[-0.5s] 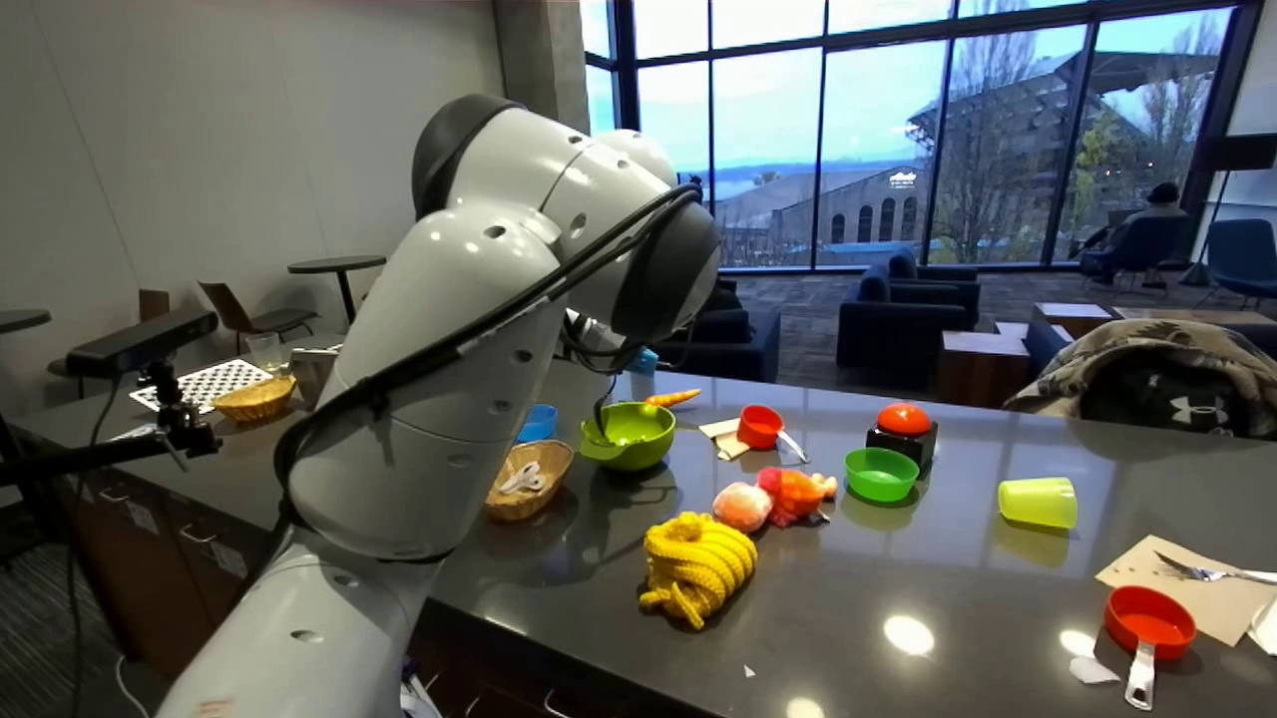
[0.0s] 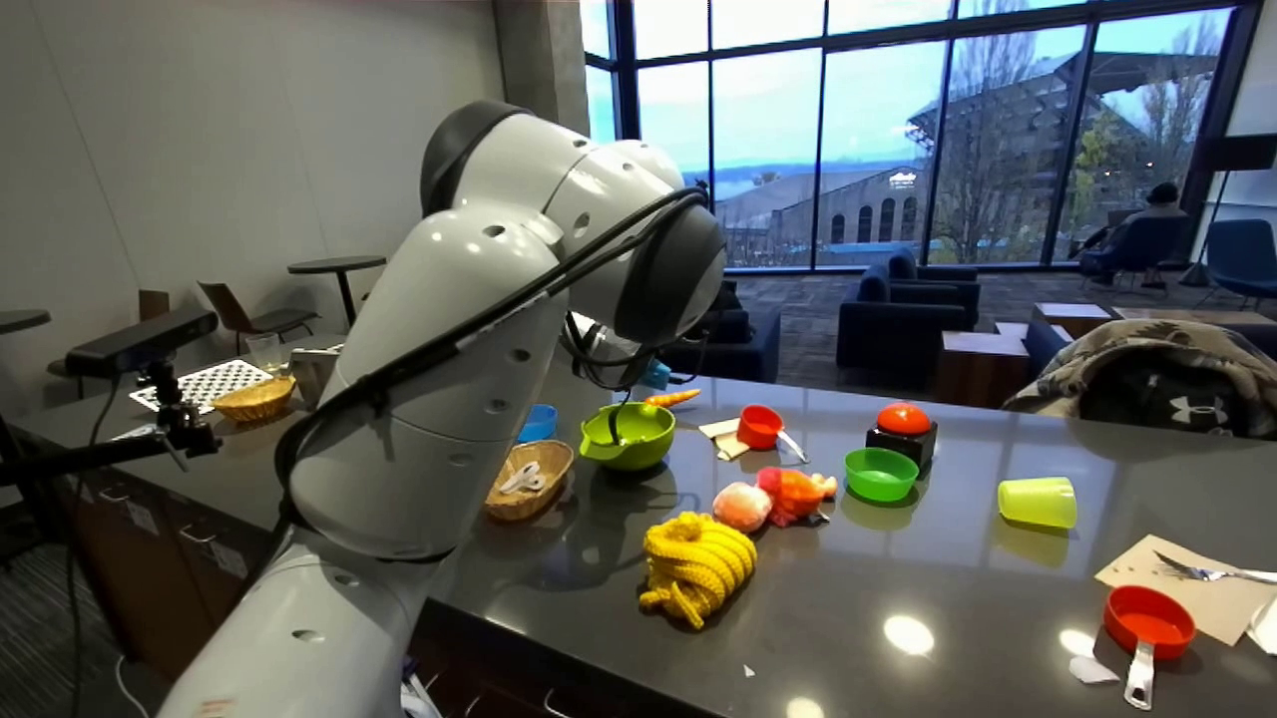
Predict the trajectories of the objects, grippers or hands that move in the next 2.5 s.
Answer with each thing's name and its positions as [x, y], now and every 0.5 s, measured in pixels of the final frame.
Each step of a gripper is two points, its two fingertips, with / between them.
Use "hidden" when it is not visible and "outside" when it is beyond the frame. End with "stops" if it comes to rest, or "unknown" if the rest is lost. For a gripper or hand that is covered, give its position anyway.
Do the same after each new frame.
gripper: [638, 347]/[636, 346] [636, 343]/[634, 342] [636, 343]/[632, 342] [647, 346]/[622, 340] [652, 350]/[611, 338] [648, 361]/[605, 350]

